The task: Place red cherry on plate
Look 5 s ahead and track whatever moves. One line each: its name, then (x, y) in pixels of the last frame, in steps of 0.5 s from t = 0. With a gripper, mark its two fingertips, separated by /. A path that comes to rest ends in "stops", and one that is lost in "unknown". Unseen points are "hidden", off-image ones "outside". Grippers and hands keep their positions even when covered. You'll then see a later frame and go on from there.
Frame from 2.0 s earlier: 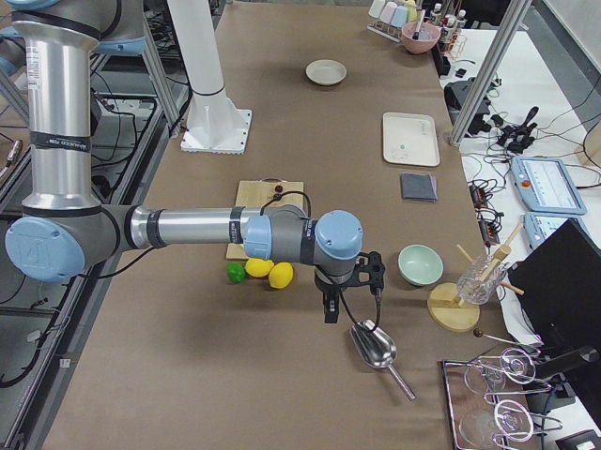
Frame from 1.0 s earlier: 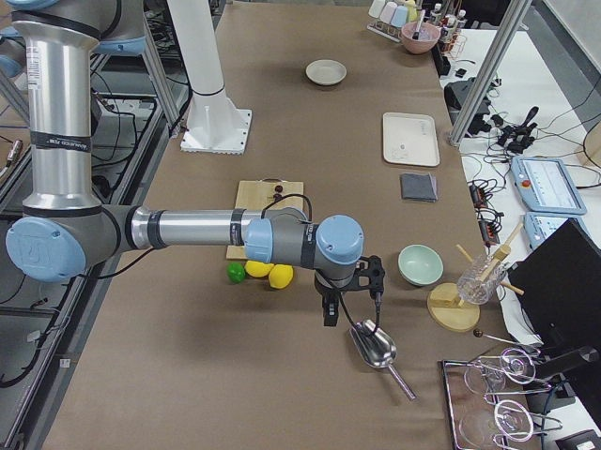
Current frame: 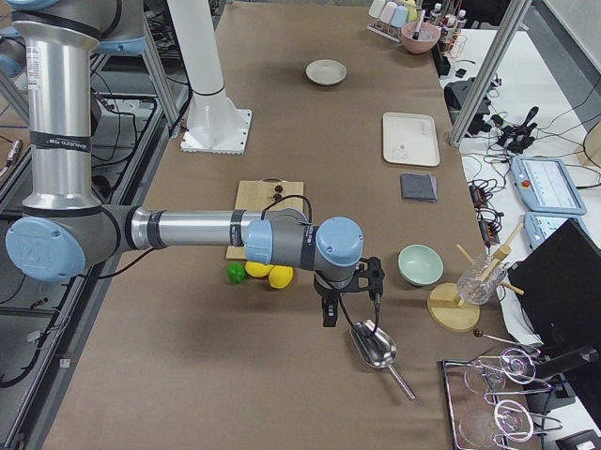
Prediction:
robot's left gripper: outside outside outside outside outside outside outside/(344, 4) (340, 26)/(339, 31) (328, 54)/(327, 60) (325, 60)/(323, 65) (323, 65)/(323, 65)

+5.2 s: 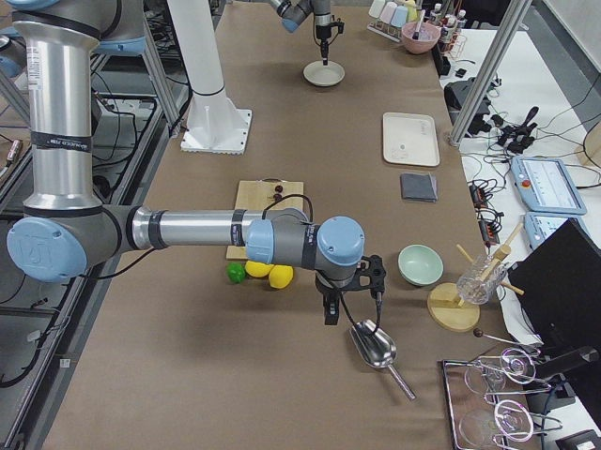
round cream plate: (324, 73) (332, 70) (339, 83) (338, 102) (327, 117) (317, 132) stops
robot's left gripper: (322, 65)/(322, 65) (327, 59)/(327, 59) (340, 69)/(340, 69) (327, 102)/(327, 102) (315, 115)/(315, 115) (318, 111)/(319, 114) (338, 91)/(339, 97) (349, 77)/(347, 84) stops
robot's right gripper: (329, 282)/(329, 316) (329, 281)/(330, 316) (328, 281)/(329, 316) (329, 282)/(330, 317) (330, 281)/(331, 315) (340, 259)/(342, 292) (338, 191)/(340, 219) (320, 170)/(325, 193) (299, 177)/(307, 198) (281, 178)/(291, 196) (272, 184)/(284, 201)

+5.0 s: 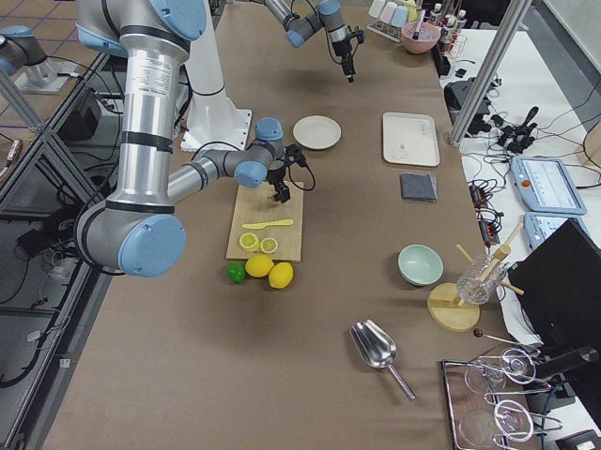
pair of dark red cherries: (278, 192) (281, 190) (283, 189) (286, 187) (301, 153) (306, 142) (308, 137) stops
robot's left gripper: (351, 75)/(349, 82) (350, 75)/(348, 83) (350, 76)/(348, 83) (350, 76)/(348, 84) (350, 76)/(348, 84) (350, 77)/(349, 85) (351, 78)/(349, 86) (351, 78)/(350, 86) (353, 76)/(351, 85) (364, 46)/(362, 56) outside/(360, 5)
robot's right gripper: (272, 185)/(284, 202) (272, 191)/(282, 207) (276, 197)/(280, 203) (281, 190)/(284, 195) (295, 159)/(297, 165) (306, 130)/(307, 135) (308, 134)/(309, 138) (306, 132)/(307, 140) (318, 121)/(319, 137) (339, 145)/(343, 163) (350, 199)/(357, 223)

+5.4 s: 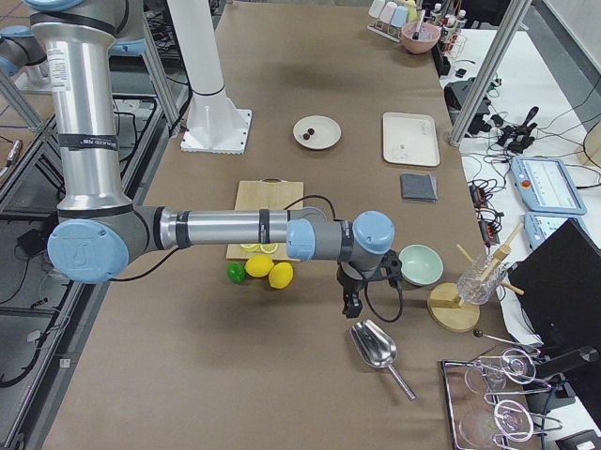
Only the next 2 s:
robot's right gripper: (341, 278)/(347, 308) (331, 310)/(335, 345) (336, 292)/(338, 327) (337, 282)/(339, 316) (336, 282)/(338, 317)

